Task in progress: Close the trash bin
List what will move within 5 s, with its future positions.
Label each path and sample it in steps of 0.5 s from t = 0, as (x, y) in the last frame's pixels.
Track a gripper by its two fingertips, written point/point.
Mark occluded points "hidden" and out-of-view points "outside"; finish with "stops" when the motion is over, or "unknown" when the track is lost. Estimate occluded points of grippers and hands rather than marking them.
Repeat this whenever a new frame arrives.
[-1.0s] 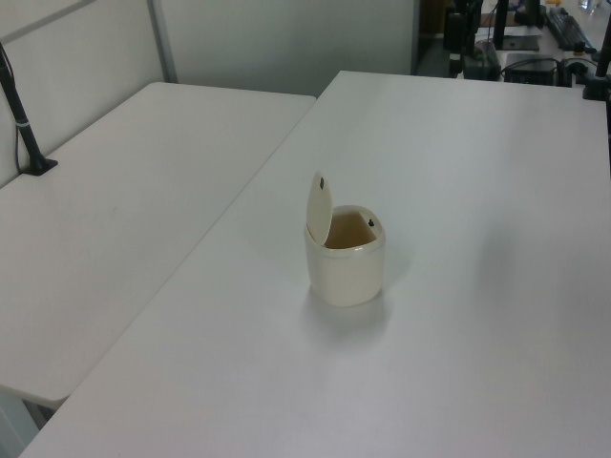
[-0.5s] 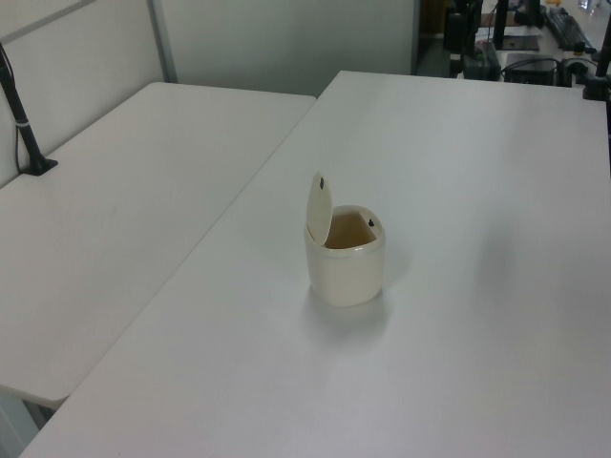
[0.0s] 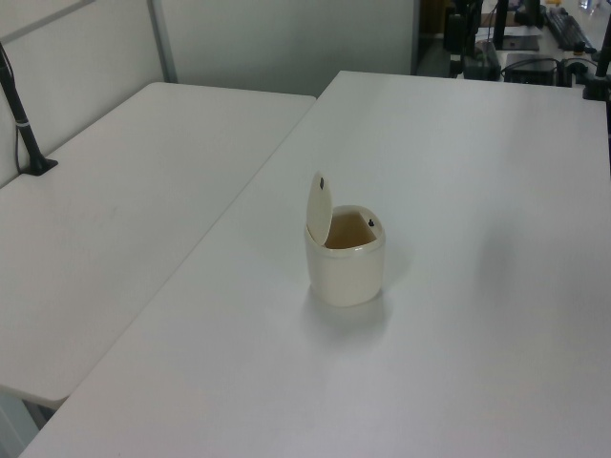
cream trash bin lid: (320, 209) (320, 209) (320, 209) (320, 209) (320, 209) (320, 209) (320, 209) (327, 211) (339, 219) (344, 229) (344, 228)
gripper: (469, 56)/(457, 73) (468, 59)/(458, 75) (463, 72)/(462, 73) (431, 81)/(431, 81) (355, 104)/(355, 104) (302, 153)/(302, 153) (299, 172)/(299, 173) (329, 185)/(329, 185) (356, 197)/(356, 197) (359, 220)/(359, 221) (369, 183)/(369, 183)

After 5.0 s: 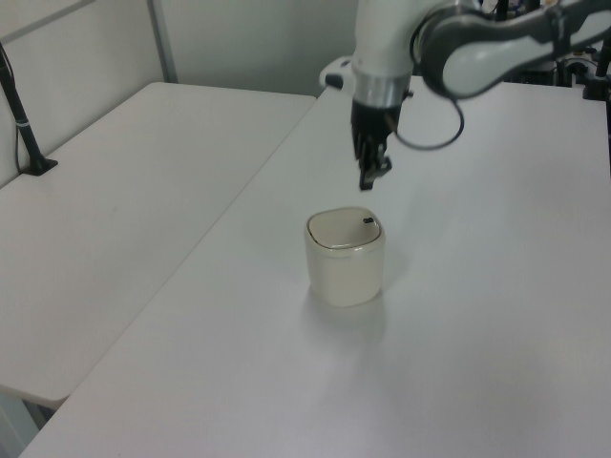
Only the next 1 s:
gripper: (366, 189)/(366, 189) (428, 100)/(428, 101) (461, 76)/(459, 80)

